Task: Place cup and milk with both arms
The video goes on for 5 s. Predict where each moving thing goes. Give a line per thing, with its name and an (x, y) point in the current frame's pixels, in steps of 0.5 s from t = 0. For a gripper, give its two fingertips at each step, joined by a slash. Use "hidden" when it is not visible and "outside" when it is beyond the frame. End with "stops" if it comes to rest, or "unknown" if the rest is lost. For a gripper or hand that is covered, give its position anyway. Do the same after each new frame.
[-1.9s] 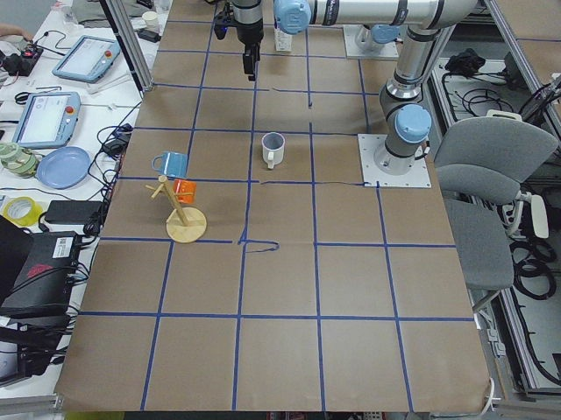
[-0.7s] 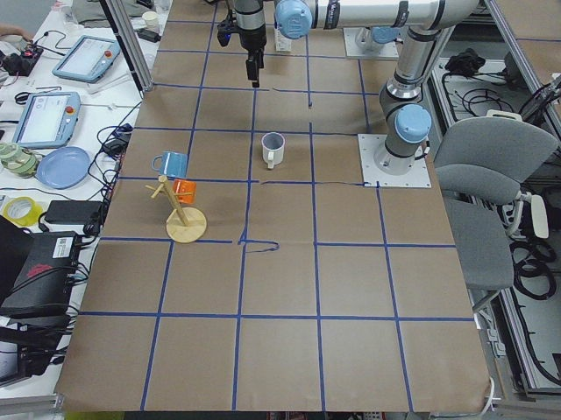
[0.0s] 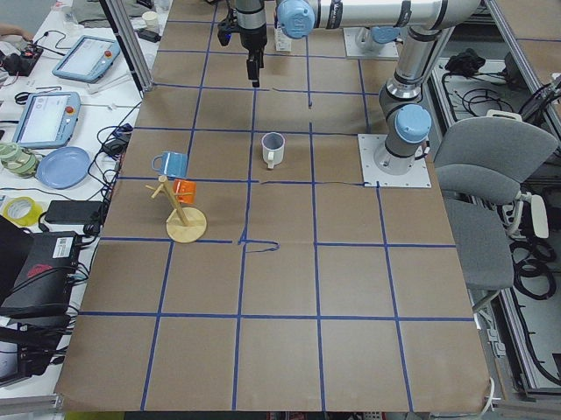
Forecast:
white mug: (273, 150) (273, 150) (273, 150) (273, 150) (273, 150) (273, 150) (272, 149) (272, 149) (271, 148) (259, 134) (242, 115)
robot's left gripper: (257, 87)/(261, 70) (257, 88)/(261, 70) (255, 108)/(256, 89) (261, 126)/(257, 107) (277, 141)/(267, 123) (286, 153)/(276, 136) (286, 157)/(276, 140) (284, 159)/(274, 143) (280, 153)/(277, 149) (267, 143)/(266, 142) (247, 119)/(246, 119)

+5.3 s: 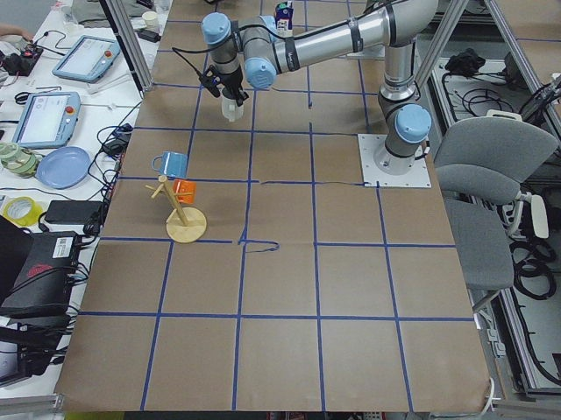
white mug: (232, 104) (230, 88) (231, 80) stops
blue and white milk carton: (283, 27) (283, 27) (283, 27) (283, 27) (283, 27) (283, 27) (283, 27) (282, 27) (266, 31) (250, 34) (235, 37)
robot's left gripper: (241, 105)/(240, 104) (237, 85)/(236, 84) (239, 80)/(238, 80) (242, 79)/(239, 77) (243, 77)/(231, 67) (236, 82)/(227, 66) (233, 89)/(227, 70) (235, 89)/(229, 70) (243, 95)/(241, 77) (249, 94)/(247, 76) (250, 85)/(248, 66)
robot's right gripper: outside outside outside outside outside outside (281, 17)/(281, 7) (284, 19)/(284, 10) (281, 16)/(282, 12) (261, 11)/(261, 7) (236, 26)/(238, 22)

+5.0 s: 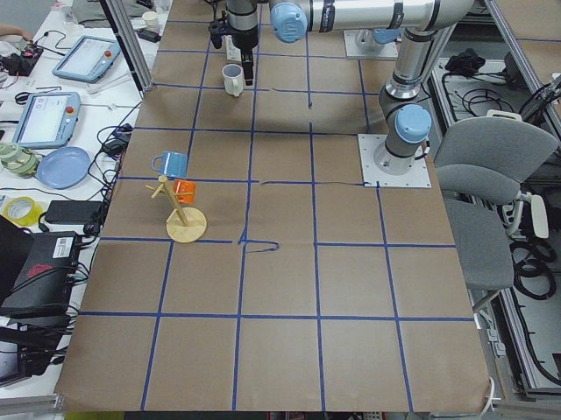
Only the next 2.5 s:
blue and white milk carton: (235, 37) (234, 48) (233, 52) (232, 54) stops
robot's left gripper: (250, 85)/(248, 67) (256, 83)/(254, 64) (260, 82)/(259, 63) (260, 84)/(259, 65) stops
robot's right gripper: (236, 25)/(238, 21) (235, 46)/(237, 42) (234, 50)/(235, 46) (232, 40)/(235, 29) outside outside

